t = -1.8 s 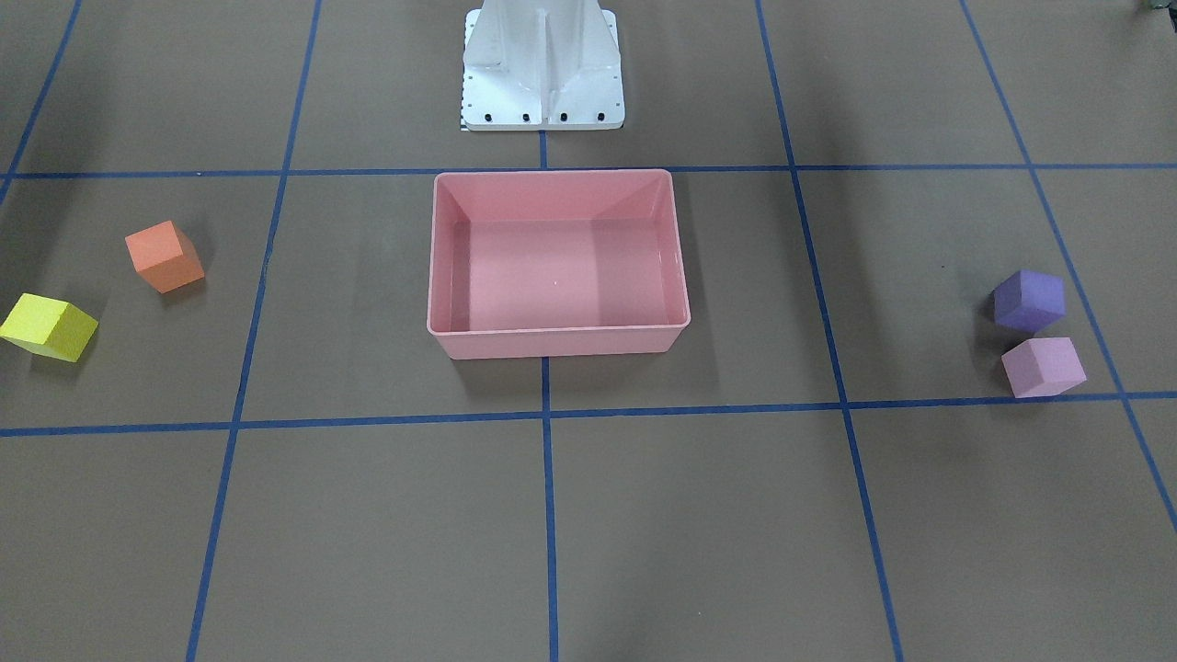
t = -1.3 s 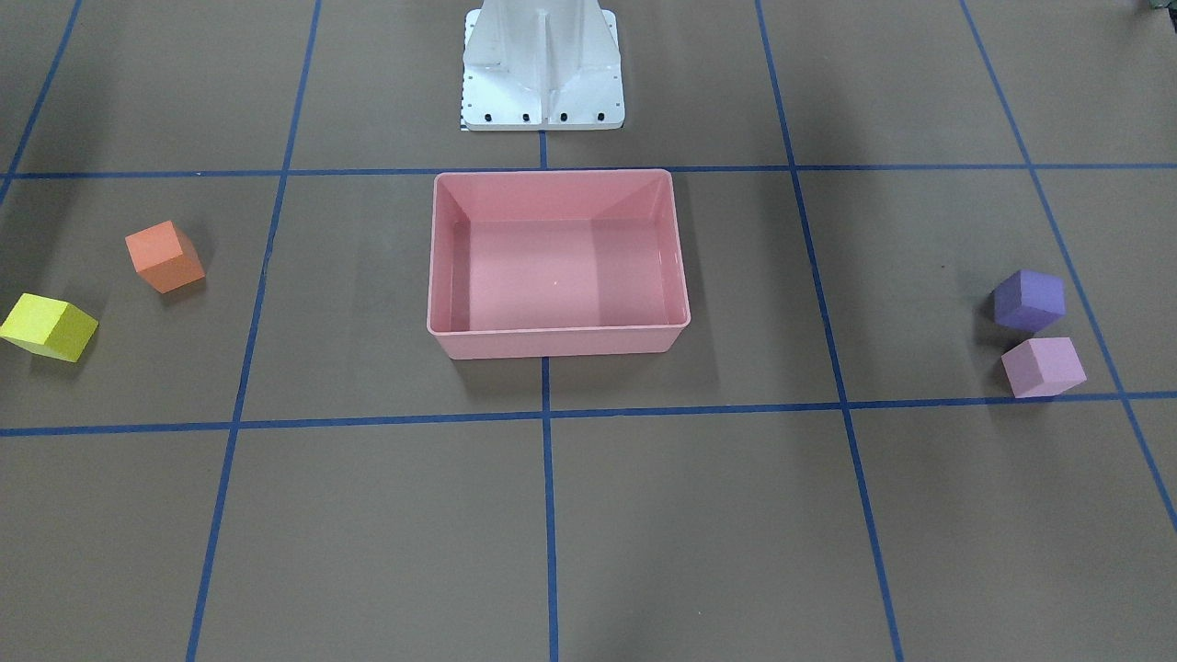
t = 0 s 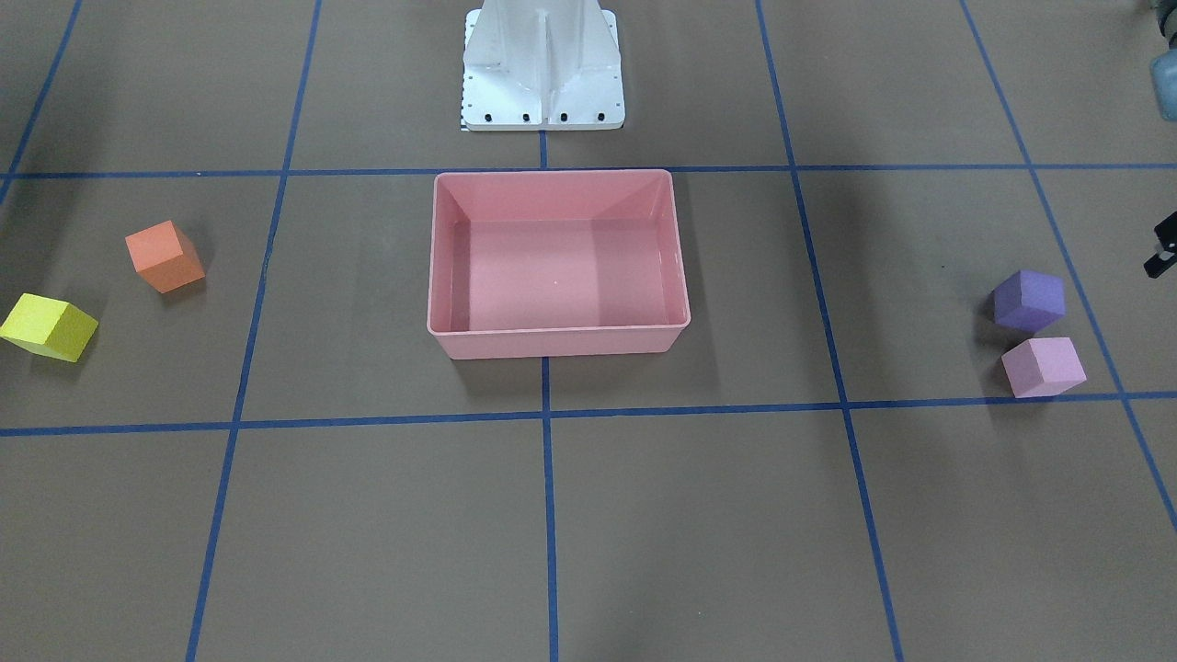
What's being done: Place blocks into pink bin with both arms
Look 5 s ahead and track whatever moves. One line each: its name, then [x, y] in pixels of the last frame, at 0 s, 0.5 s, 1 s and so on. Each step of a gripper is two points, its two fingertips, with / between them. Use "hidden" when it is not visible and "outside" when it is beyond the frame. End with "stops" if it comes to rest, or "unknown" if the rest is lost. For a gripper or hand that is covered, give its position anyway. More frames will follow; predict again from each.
light pink block: [1043, 366] [1043, 366] [1043, 366] [1033, 365] [1019, 365] [938, 339] [789, 290] [707, 273] [625, 257] [609, 254] [609, 254]
robot's left gripper: outside/[1153, 273] [1133, 344]/[1068, 338] [1092, 372]/[1029, 370] [1071, 376]/[1010, 374] [1050, 378]/[1010, 375] [1000, 356]/[959, 353] [796, 290]/[754, 288] [624, 235]/[583, 235] [650, 213]/[579, 205] [788, 241]/[713, 228] [808, 246]/[732, 233]
robot's right gripper: outside outside outside outside outside outside outside outside outside [52, 231]/outside [163, 245]/[94, 267]

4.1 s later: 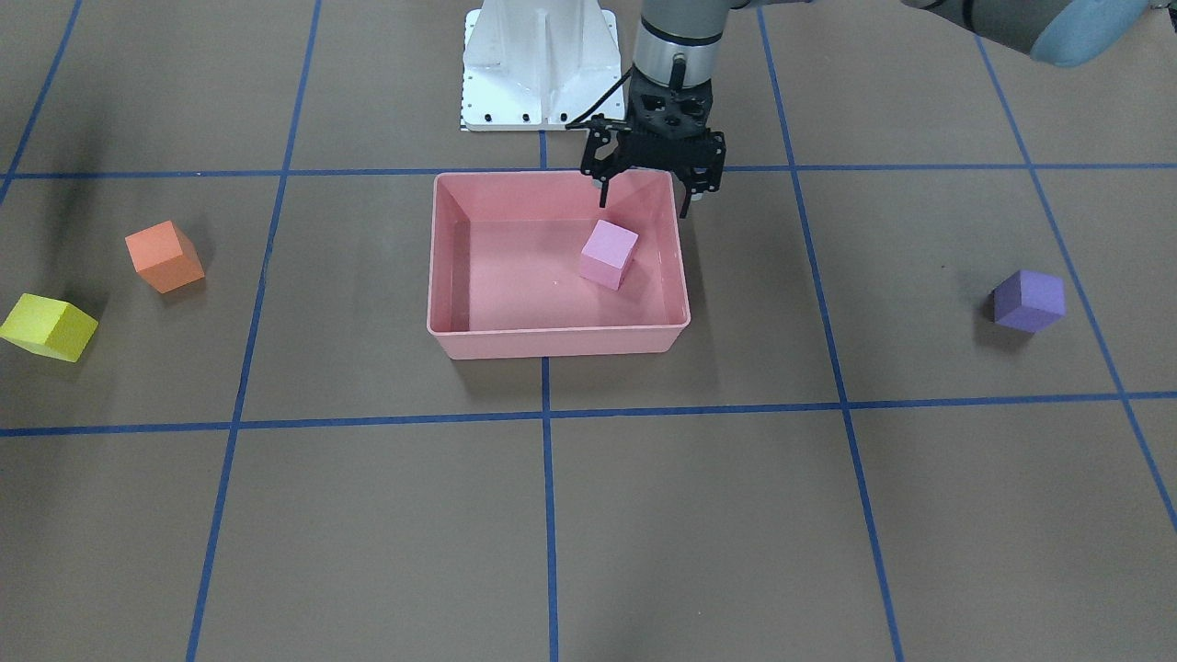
orange block: [165, 256] [165, 256] [165, 256] [168, 256] [171, 257] [221, 252] [320, 240] [397, 261] [467, 291] [520, 314] [520, 314]
robot's left gripper: [674, 214]/[603, 204] [798, 243]/[722, 230] [808, 246]/[732, 233] [807, 246]/[731, 233] [808, 246]/[732, 234] [851, 255]/[773, 238] [990, 271]/[908, 249] [1050, 284]/[974, 258] [1098, 298]/[1030, 266] [1100, 284]/[1036, 256] [1095, 288]/[1030, 272]
robot's right gripper: outside [75, 233]/[2, 262] [174, 245]/[106, 267] [193, 245]/[128, 266] [192, 253]/[138, 271] [226, 256]/[183, 271] [341, 249]/[294, 255] [469, 219]/[420, 219] [523, 217]/[452, 216] [474, 235]/[394, 239] [369, 254]/[282, 267]

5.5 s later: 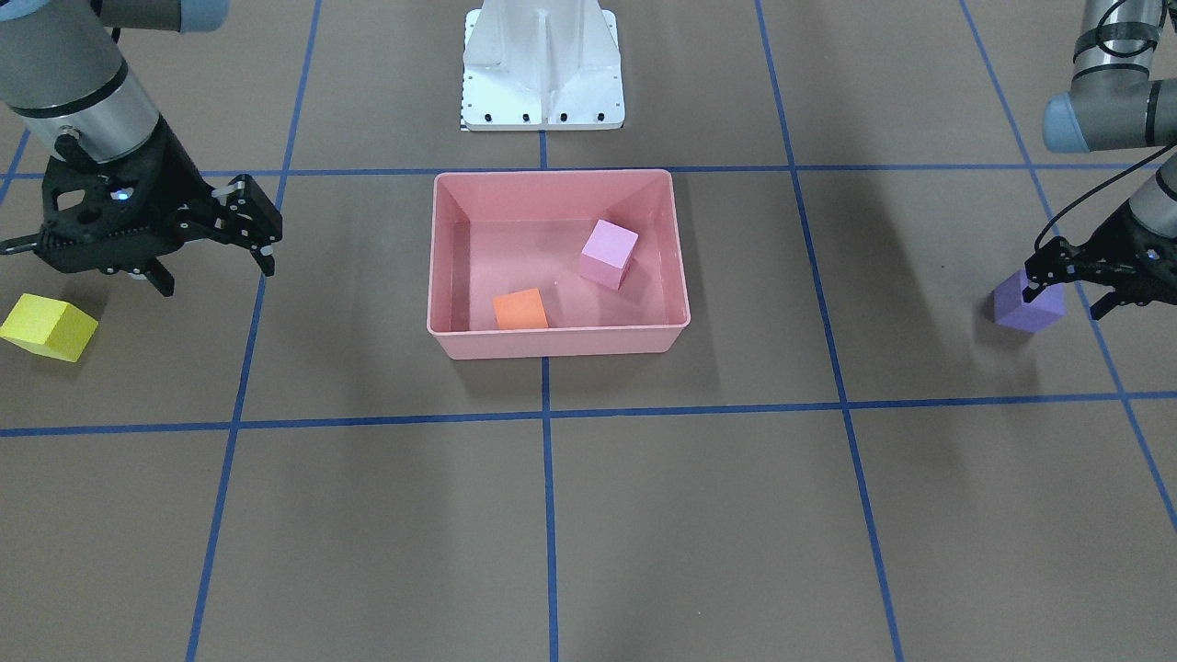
purple block: [1028, 300] [1028, 300] [1027, 300] [1025, 301] [983, 299] [937, 295] [814, 282] [648, 264] [543, 253] stops
robot's left gripper: [1089, 316]/[1026, 299] [1080, 318]/[1018, 300] [1059, 316]/[998, 297] [1044, 314]/[988, 295] [1021, 317]/[981, 303] [971, 317]/[930, 305] [795, 258]/[751, 248] [608, 208]/[565, 200] [581, 193]/[513, 182] [607, 178]/[535, 163] [608, 178]/[536, 163]
robot's right gripper: [270, 271]/[178, 290] [217, 277]/[123, 298] [203, 278]/[109, 300] [193, 279]/[100, 300] [150, 280]/[53, 304] [29, 280]/outside outside outside outside outside [31, 316]/outside

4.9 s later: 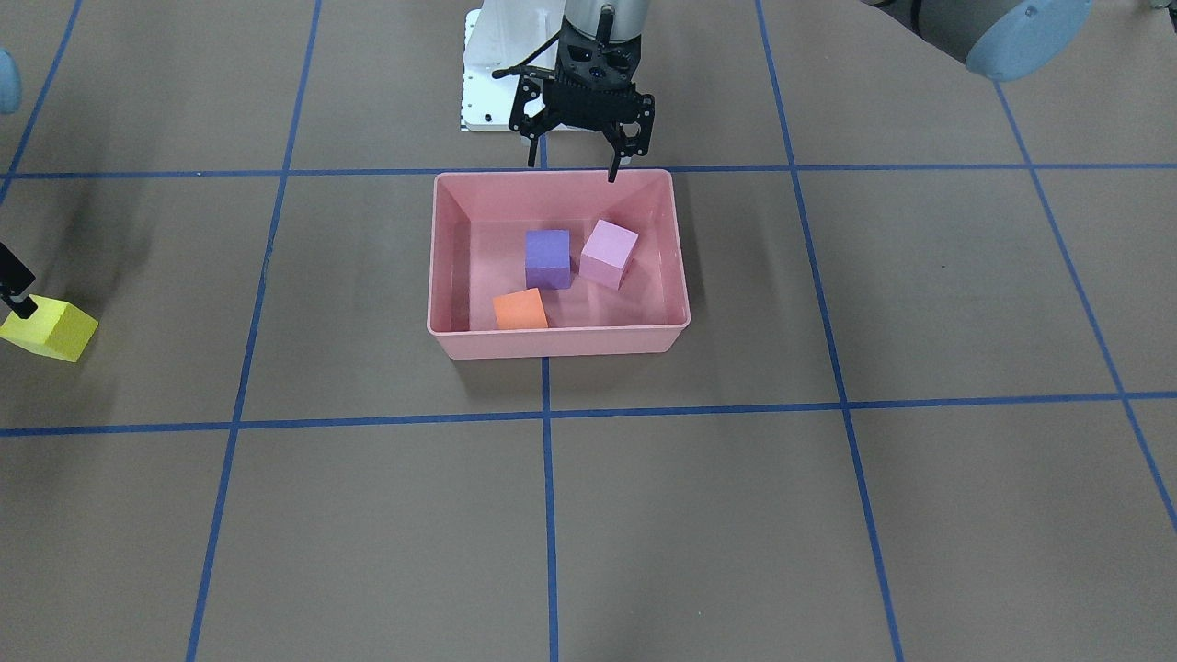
yellow block: [48, 327] [48, 327] [48, 327] [50, 328] [53, 329] [90, 324] [163, 315] [265, 302] [375, 288] [485, 275] [489, 274]
robot's left gripper: [608, 178]/[536, 163] [608, 179]/[536, 164] [608, 179]/[537, 165] [609, 180]/[538, 166] [610, 181]/[539, 167] [671, 198]/[599, 180] [874, 239]/[797, 214] [1026, 254]/[945, 225] [1075, 262]/[995, 235] [1104, 256]/[1023, 233] [1150, 243]/[1068, 225]
robot's right gripper: [29, 315]/outside [47, 323]/outside [69, 327]/[6, 318] [73, 322]/[8, 315] [75, 327]/[29, 323] [107, 334]/[61, 334] [187, 319]/[139, 324] [353, 262]/[304, 265] [478, 219]/[424, 220] [483, 213]/[407, 215] [321, 256]/[228, 268]

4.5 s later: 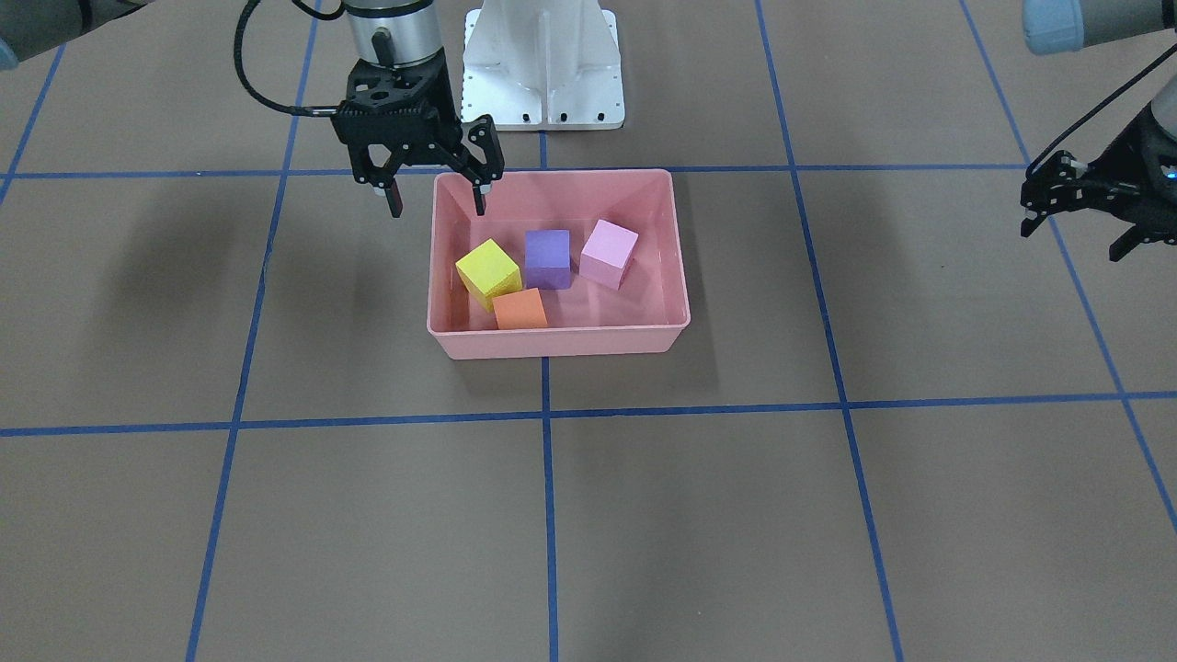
robot's left gripper: [1107, 256]/[1025, 233] [1153, 242]/[1070, 224] outside/[1171, 196] outside outside stops
robot's right gripper: [479, 214]/[402, 216] [311, 259]/[217, 271] [48, 302]/outside outside outside outside outside stops

